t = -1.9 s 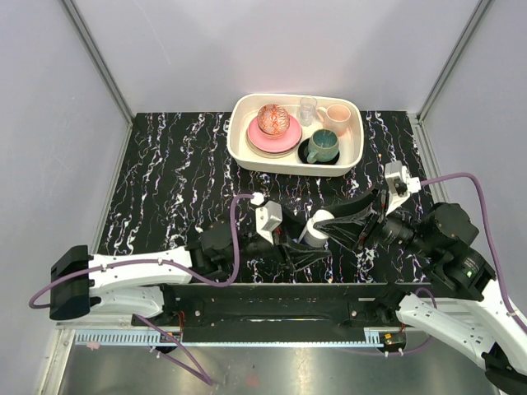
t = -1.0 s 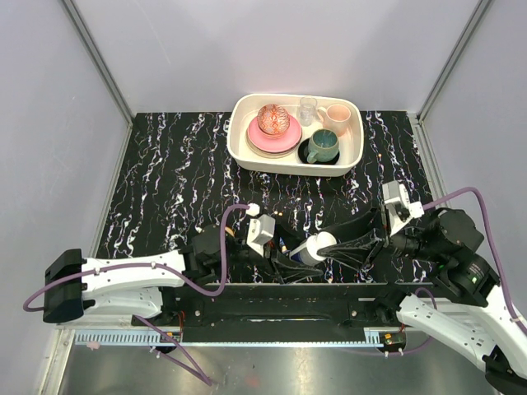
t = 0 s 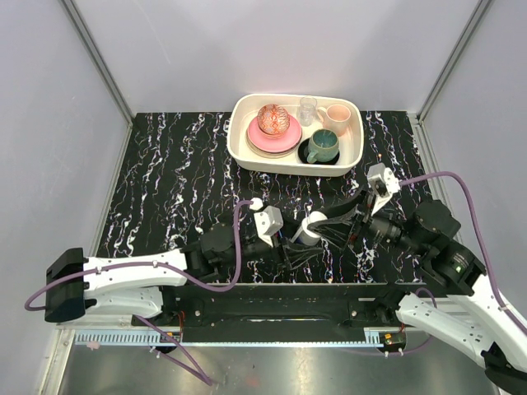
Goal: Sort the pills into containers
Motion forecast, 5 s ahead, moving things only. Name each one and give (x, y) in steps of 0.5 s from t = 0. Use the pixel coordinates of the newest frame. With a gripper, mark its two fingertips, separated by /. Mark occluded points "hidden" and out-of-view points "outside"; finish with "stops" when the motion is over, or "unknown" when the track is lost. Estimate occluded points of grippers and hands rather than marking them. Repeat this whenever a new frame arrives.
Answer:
white pill bottle: (310, 229) (307, 206) (308, 197) (310, 195) (310, 194) (311, 194) (311, 193) (308, 196) (300, 206) (300, 224) (312, 232)
left gripper: (323, 250)/(306, 229) (318, 223)/(300, 208) (318, 214)/(300, 201) (319, 212)/(301, 199) (319, 211)/(301, 199) (320, 211)/(301, 199) (319, 212)/(300, 200) (318, 215)/(297, 201) (316, 224)/(291, 205) (318, 244)/(294, 218) (326, 254)/(306, 229)
right gripper: (307, 226)/(317, 211) (303, 199)/(314, 190) (303, 188)/(314, 181) (304, 186)/(316, 180) (305, 188)/(319, 182) (305, 190)/(324, 184) (308, 198)/(324, 186) (313, 205)/(327, 188) (321, 210)/(336, 190) (327, 231)/(339, 200) (320, 240)/(329, 205)

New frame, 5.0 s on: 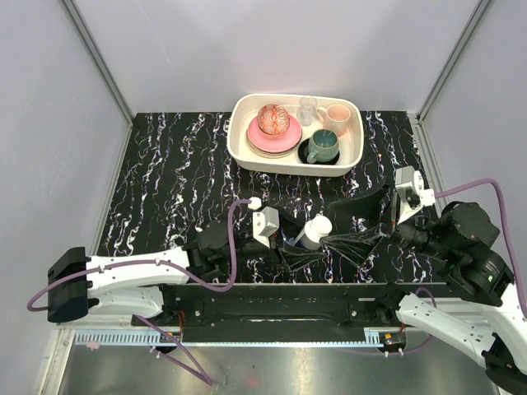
white pill bottle: (313, 233) (315, 232) (315, 232) (311, 220) (304, 197) (294, 184) (285, 188) (287, 217) (297, 230) (300, 228) (302, 223)
left gripper: (327, 255)/(307, 230) (329, 254)/(310, 228) (329, 254)/(310, 228) (323, 241)/(305, 219) (314, 214)/(296, 201) (304, 200)/(286, 191) (303, 204)/(276, 193) (306, 241)/(280, 213) (313, 256)/(289, 224) (316, 254)/(292, 222) (319, 247)/(294, 217)
right gripper: (319, 240)/(328, 206) (317, 238)/(325, 209) (316, 232)/(323, 213) (310, 217)/(319, 201) (301, 189)/(312, 179) (299, 181)/(314, 171) (306, 193)/(321, 170) (303, 226)/(309, 191) (308, 232)/(310, 197) (306, 229)/(308, 201) (303, 223)/(308, 201)

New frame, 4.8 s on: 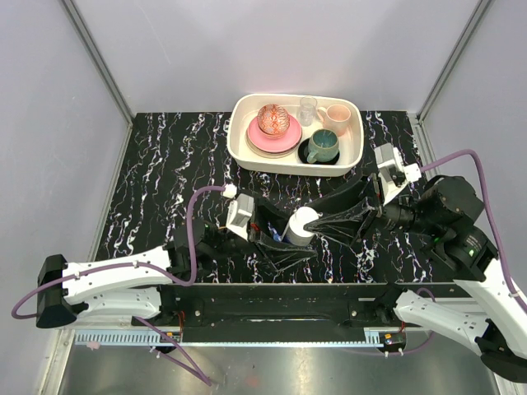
white pill bottle: (301, 227) (302, 214) (301, 190) (301, 173) (306, 191) (310, 209) (304, 200) (297, 188) (305, 210) (310, 225) (311, 225)
left gripper: (317, 253)/(294, 221) (322, 236)/(294, 208) (317, 207)/(293, 191) (313, 187)/(293, 179) (319, 209)/(298, 193) (325, 231)/(303, 206) (319, 219)/(295, 201) (311, 204)/(287, 193) (320, 230)/(297, 208) (325, 248)/(304, 217) (325, 249)/(304, 217)
right gripper: (304, 227)/(308, 205) (301, 213)/(308, 193) (299, 184)/(308, 171) (298, 163)/(310, 156) (305, 184)/(314, 172) (312, 206)/(319, 188) (303, 192)/(312, 178) (304, 178)/(319, 161) (317, 205)/(329, 175) (317, 224)/(324, 191) (314, 223)/(320, 196)

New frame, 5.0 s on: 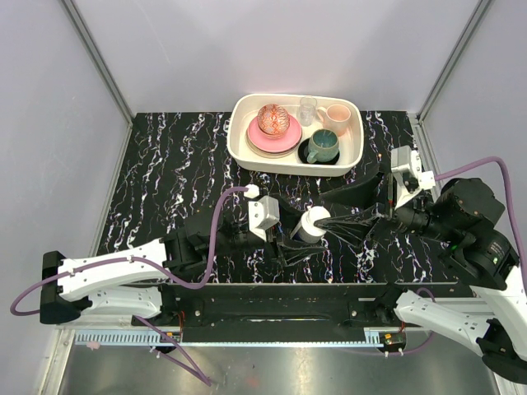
white pill bottle: (311, 225) (310, 224) (305, 209) (301, 187) (295, 175) (291, 209) (297, 217) (302, 225) (306, 222) (303, 188) (298, 168)
left gripper: (325, 249)/(304, 217) (324, 248)/(303, 216) (320, 228)/(297, 207) (314, 203)/(292, 192) (308, 190)/(286, 180) (311, 230)/(283, 204) (315, 239)/(289, 211) (319, 249)/(295, 218) (321, 246)/(298, 216) (317, 207)/(293, 190) (311, 182)/(289, 175)
right gripper: (314, 223)/(319, 196) (313, 227)/(318, 202) (307, 207)/(314, 187) (302, 184)/(314, 170) (307, 181)/(323, 164) (315, 221)/(322, 187) (313, 226)/(319, 196) (311, 230)/(316, 204) (308, 224)/(313, 201) (301, 185)/(312, 168) (299, 166)/(314, 150)

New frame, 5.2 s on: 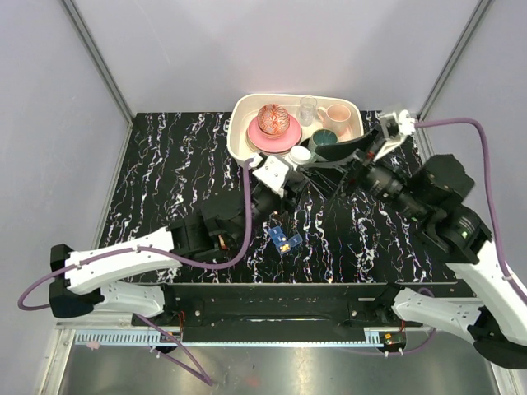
white pill bottle: (296, 166) (289, 200) (296, 218) (305, 226) (305, 219) (305, 211) (301, 206) (299, 199) (298, 198) (299, 197) (304, 190)
left gripper: (309, 180)/(287, 174) (307, 219)/(280, 200) (315, 241)/(288, 211) (320, 250)/(298, 220) (320, 242)/(298, 214) (319, 232)/(296, 208) (316, 227)/(294, 206) (308, 220)/(289, 203) (307, 219)/(288, 202) (306, 221)/(286, 204) (298, 232)/(275, 212)
right gripper: (300, 167)/(315, 150) (317, 207)/(328, 173) (310, 235)/(313, 196) (308, 235)/(309, 204) (304, 226)/(308, 197) (299, 215)/(308, 189) (292, 208)/(305, 188) (292, 208)/(309, 188) (292, 208)/(309, 188) (293, 205)/(310, 188) (300, 198)/(315, 184)

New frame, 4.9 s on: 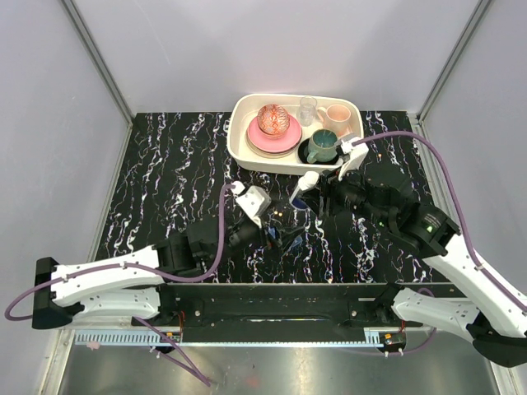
left gripper: (304, 230)/(281, 210) (270, 241)/(249, 224) (270, 242)/(250, 228) (268, 242)/(246, 230) (268, 241)/(246, 229) (266, 238)/(243, 227) (265, 235)/(260, 216) (270, 237)/(270, 216) stops
right gripper: (298, 197)/(315, 183) (308, 202)/(315, 191) (303, 202)/(314, 194) (300, 201)/(317, 197) (297, 199)/(320, 196) (301, 192)/(322, 189) (312, 205)/(322, 189) (321, 216)/(324, 194) (324, 219)/(326, 196) stops

